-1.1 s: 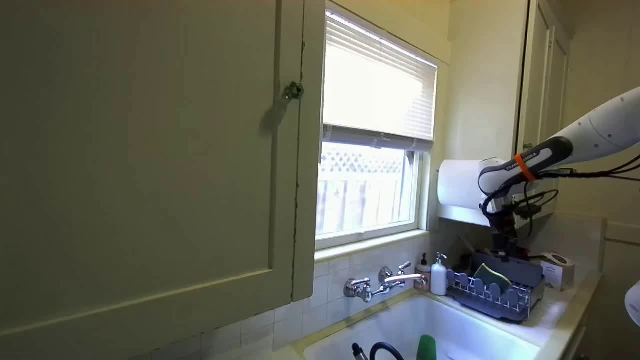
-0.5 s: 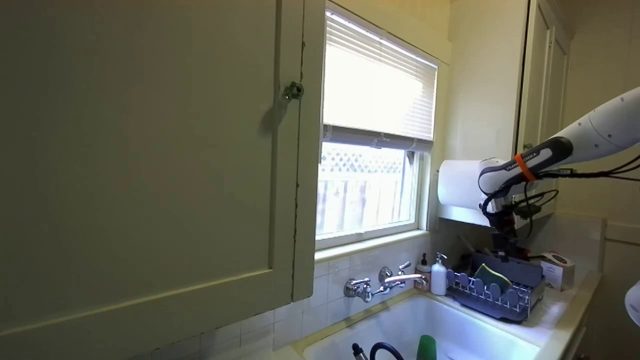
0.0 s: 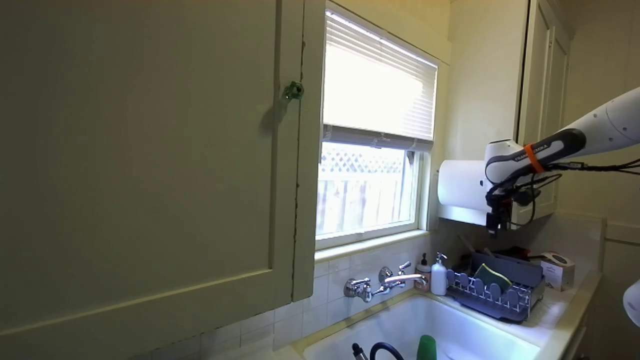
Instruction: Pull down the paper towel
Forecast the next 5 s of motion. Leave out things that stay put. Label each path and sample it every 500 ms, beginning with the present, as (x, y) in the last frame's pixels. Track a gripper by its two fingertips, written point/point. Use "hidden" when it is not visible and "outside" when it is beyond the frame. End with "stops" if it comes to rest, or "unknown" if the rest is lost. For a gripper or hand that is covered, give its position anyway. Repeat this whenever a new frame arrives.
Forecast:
white paper towel: (475, 192) (475, 192) (475, 192) (475, 192) (475, 192) (475, 193) (475, 198) (475, 205) (476, 214) (477, 222) (479, 231)
gripper: (504, 227)/(496, 236) (512, 198)/(500, 207) (514, 190)/(501, 199) (511, 185)/(498, 194) (507, 189)/(497, 195) (498, 189)/(497, 190) (494, 204)/(493, 204) (490, 231)/(490, 231) (494, 254)/(494, 254) (498, 266)/(498, 266) (506, 278)/(506, 278)

